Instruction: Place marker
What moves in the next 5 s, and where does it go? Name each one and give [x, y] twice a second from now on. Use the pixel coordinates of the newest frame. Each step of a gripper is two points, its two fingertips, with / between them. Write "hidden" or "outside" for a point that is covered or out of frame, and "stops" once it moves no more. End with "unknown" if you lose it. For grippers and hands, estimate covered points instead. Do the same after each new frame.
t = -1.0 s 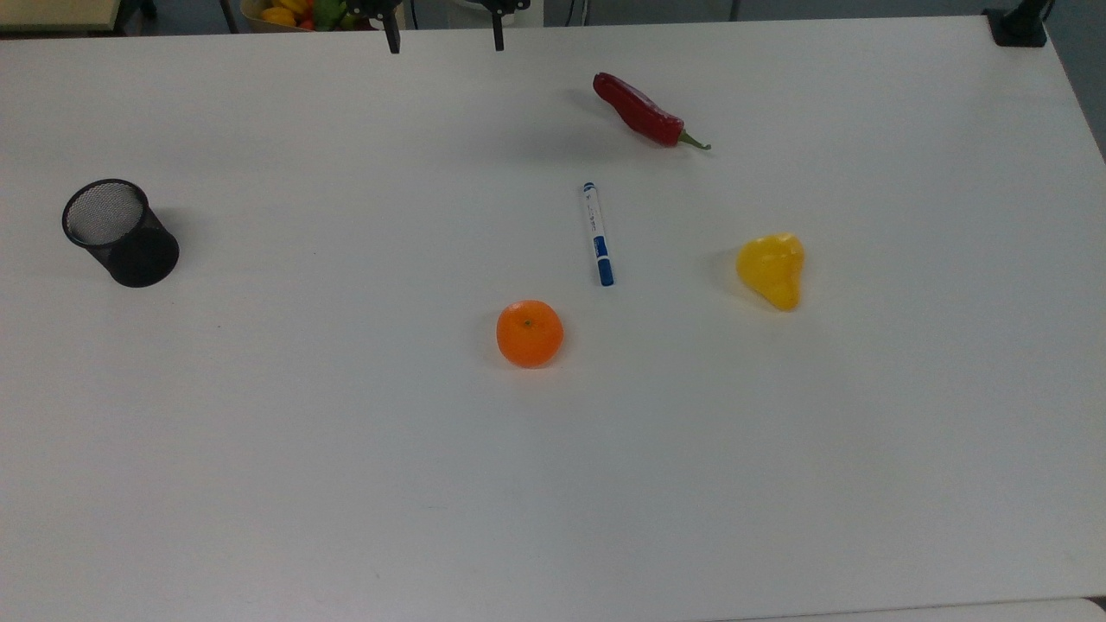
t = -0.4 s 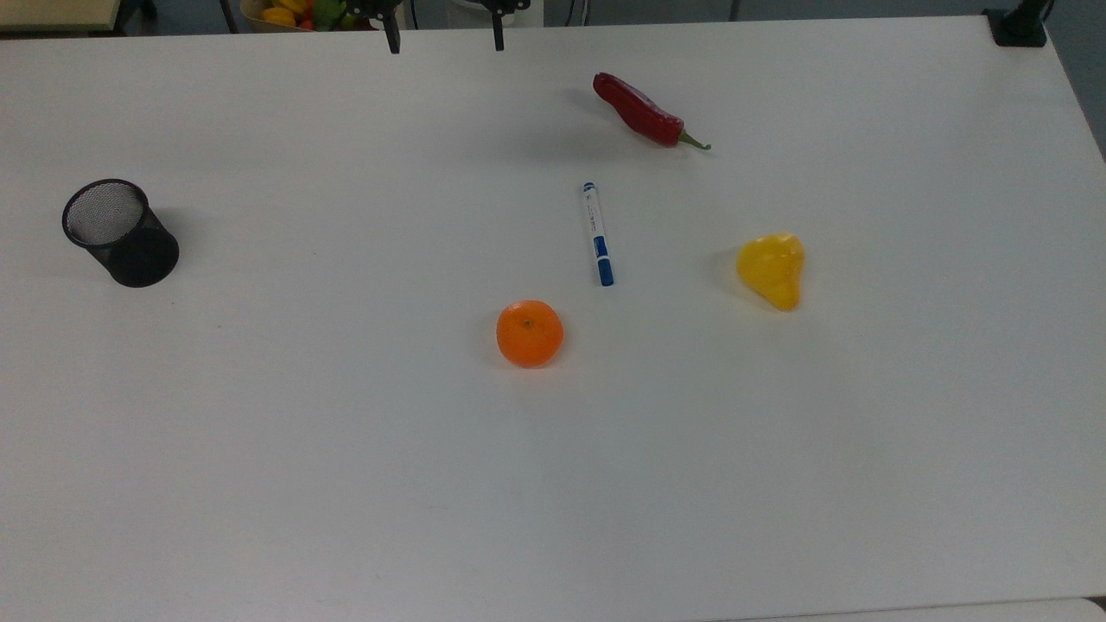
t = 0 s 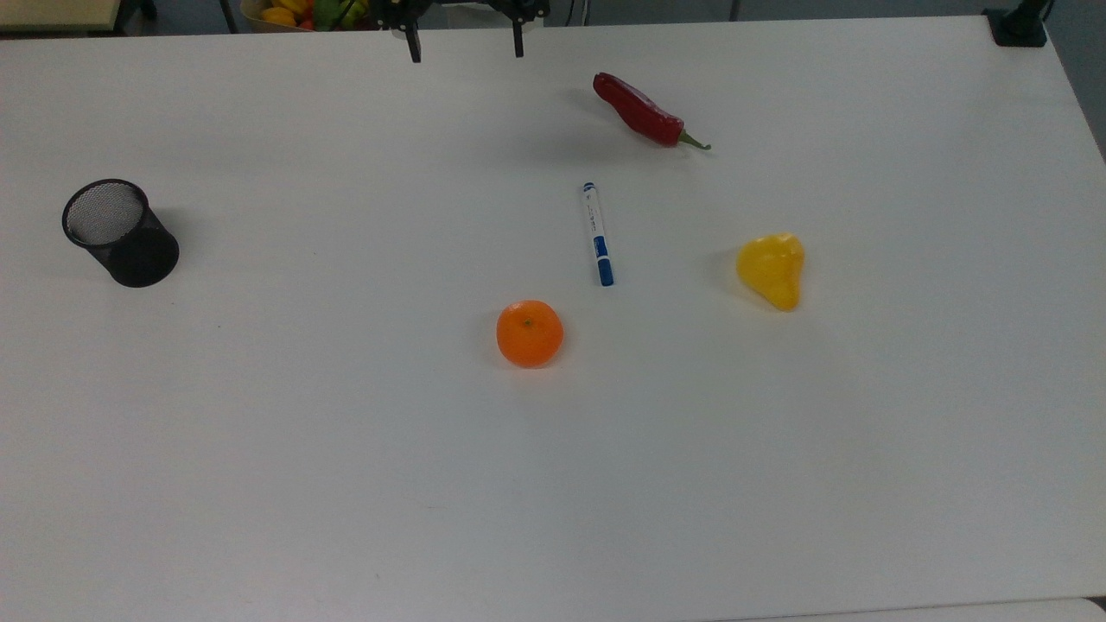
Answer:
white marker with blue cap: [598, 233] [598, 233] [598, 233] [598, 233] [598, 233] [598, 233] [598, 235] [596, 234] [576, 205] [550, 137] [505, 76]
gripper: [424, 56]/[516, 50] [468, 94]/[553, 85] [507, 150]/[586, 137] [534, 200]/[609, 190] [554, 244]/[625, 244] [565, 257]/[630, 259] [587, 265]/[607, 265] [588, 265]/[601, 265] [564, 234]/[578, 235] [543, 158]/[558, 159] [490, 85]/[506, 85]

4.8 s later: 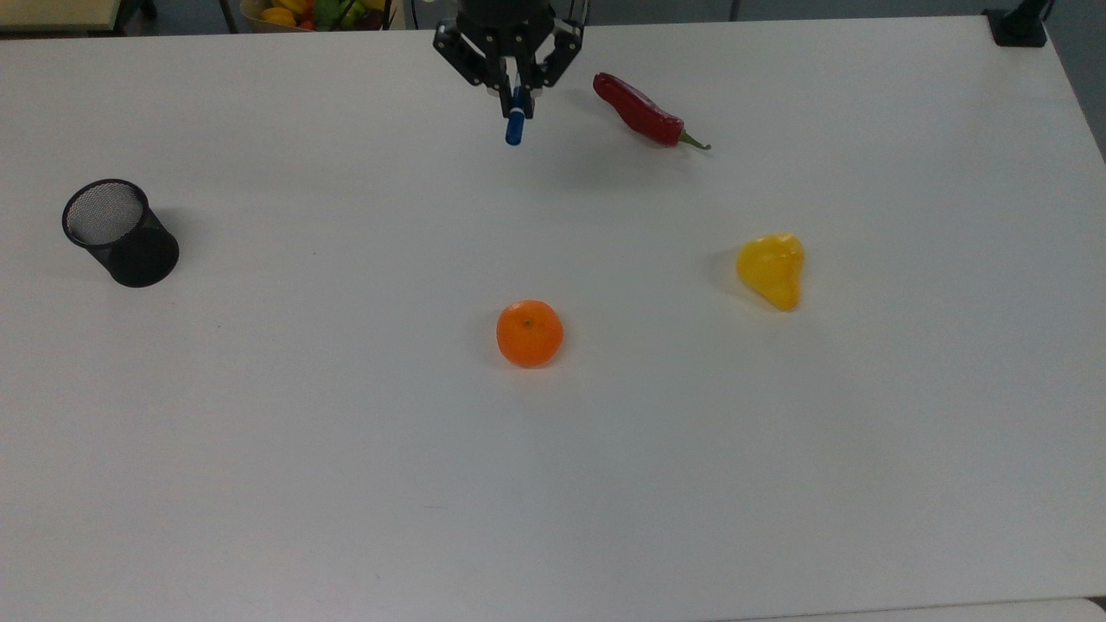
white marker with blue cap: [522, 90] [481, 55] [354, 65] [190, 90] [99, 135] [19, 179] [52, 205] [97, 230] [107, 232] stops
gripper: [511, 111]/[527, 111] [474, 74]/[490, 74] [345, 79]/[362, 80] [164, 102]/[181, 107] [20, 137]/[35, 145] outside [19, 218]/[32, 226] [40, 222]/[60, 234] [11, 189]/[81, 230] [4, 74]/[75, 112] outside

